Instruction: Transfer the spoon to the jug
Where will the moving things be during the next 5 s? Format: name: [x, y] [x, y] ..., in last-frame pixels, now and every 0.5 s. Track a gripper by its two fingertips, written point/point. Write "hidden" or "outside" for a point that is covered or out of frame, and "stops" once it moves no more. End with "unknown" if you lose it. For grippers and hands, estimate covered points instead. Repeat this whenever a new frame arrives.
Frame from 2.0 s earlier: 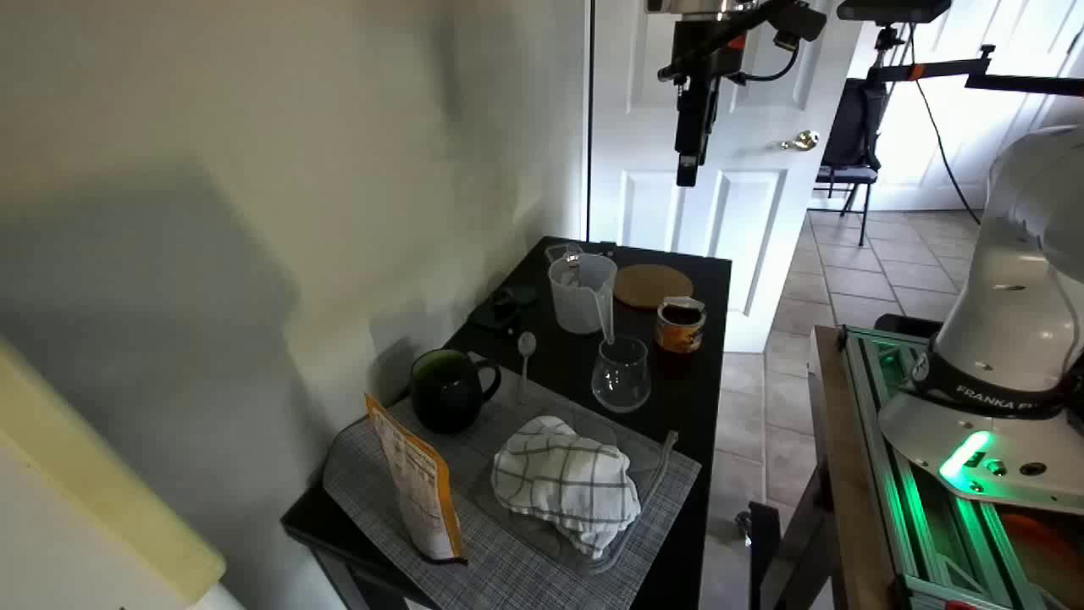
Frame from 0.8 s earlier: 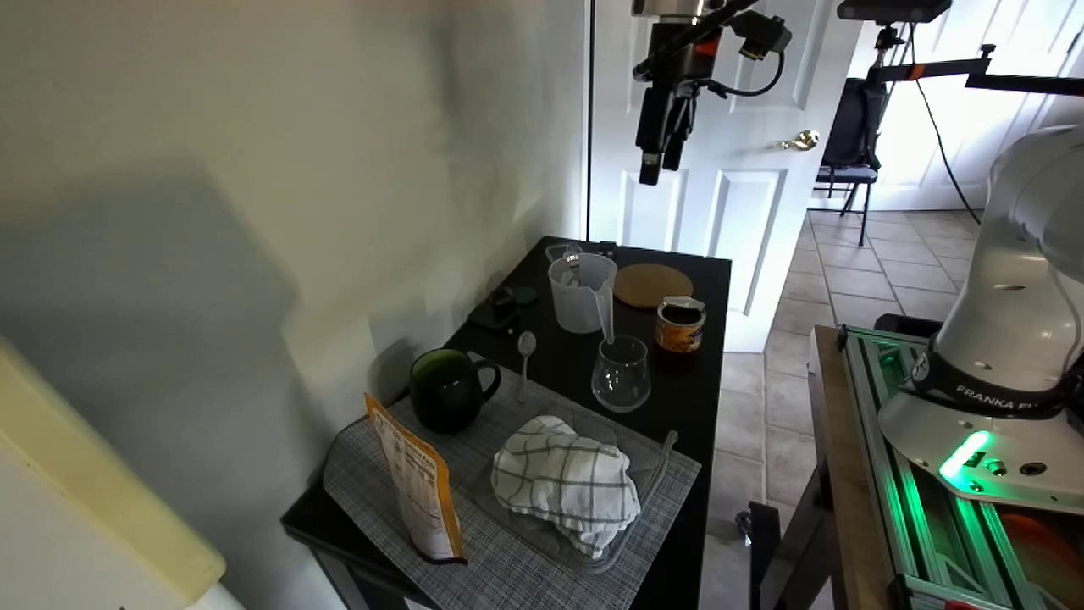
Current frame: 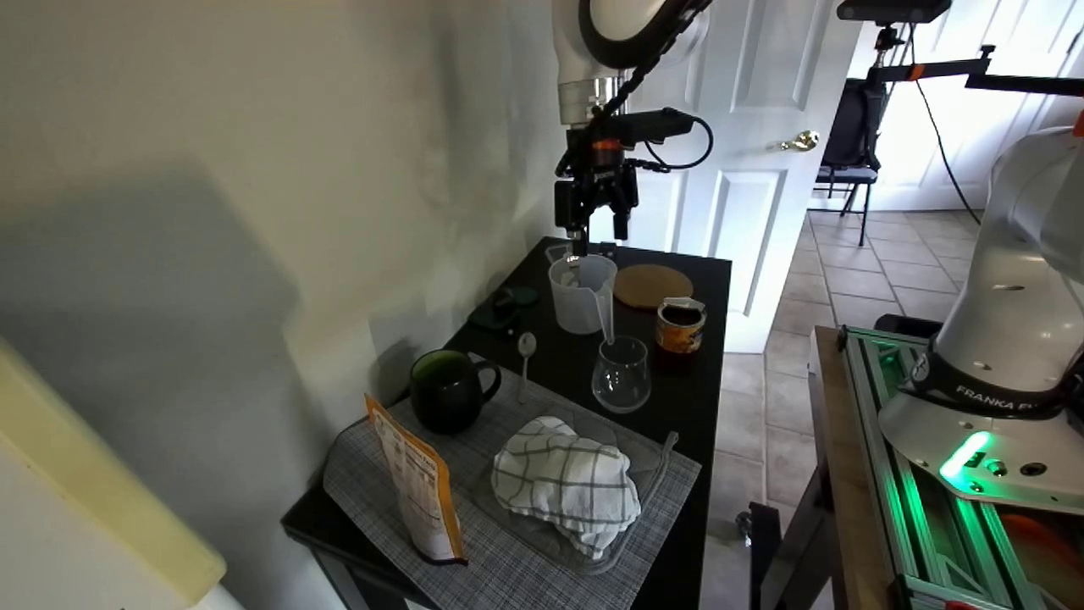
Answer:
metal spoon: [525, 364] [525, 364] [525, 364] [525, 364] [525, 364] [525, 364] [525, 364] [521, 364] [519, 357] [534, 338] [542, 305]
gripper: [620, 239]/[583, 255] [602, 247]/[553, 252] [574, 284]/[522, 280] [555, 326]/[506, 320] [552, 351]/[505, 347] [549, 361]/[508, 360] [534, 366]/[509, 364] [519, 367]/[516, 366] [516, 358]/[513, 358] [541, 327]/[537, 328] [538, 294]/[535, 294]

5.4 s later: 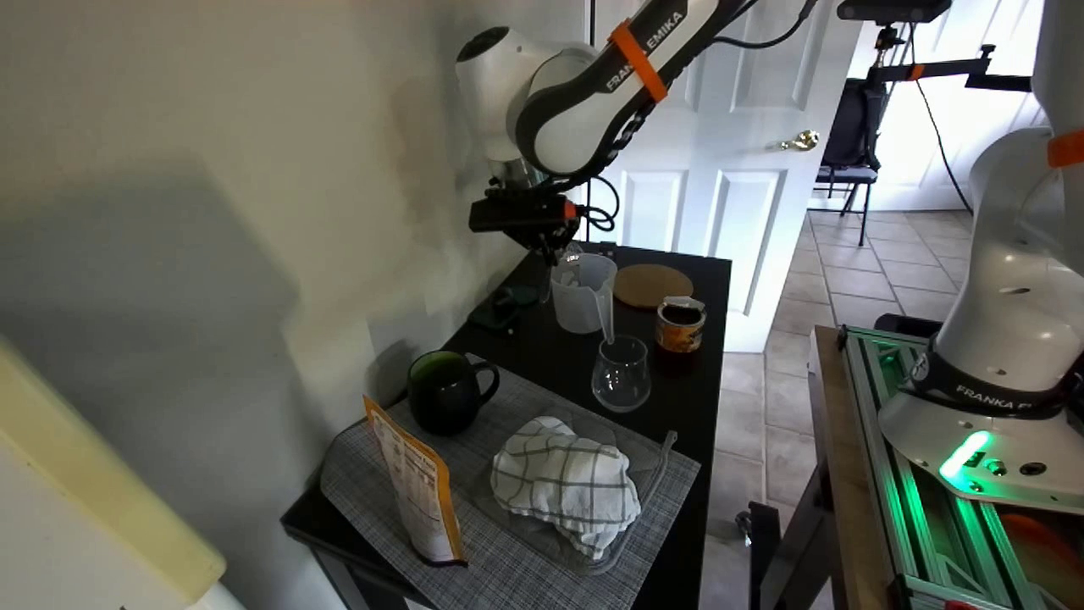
metal spoon: [549, 278] [594, 233] [622, 236] [617, 250] [609, 245] [605, 242] hidden hidden hidden hidden hidden
gripper: [555, 261]/[552, 261] [609, 209]/[606, 209] [633, 210]/[629, 210] [617, 235]/[614, 236] [615, 230]/[612, 231] [593, 206]/[590, 207] [570, 219]/[566, 221] [569, 250]/[566, 252] [570, 267]/[567, 269] [579, 261]/[558, 276] [589, 244]/[553, 271]

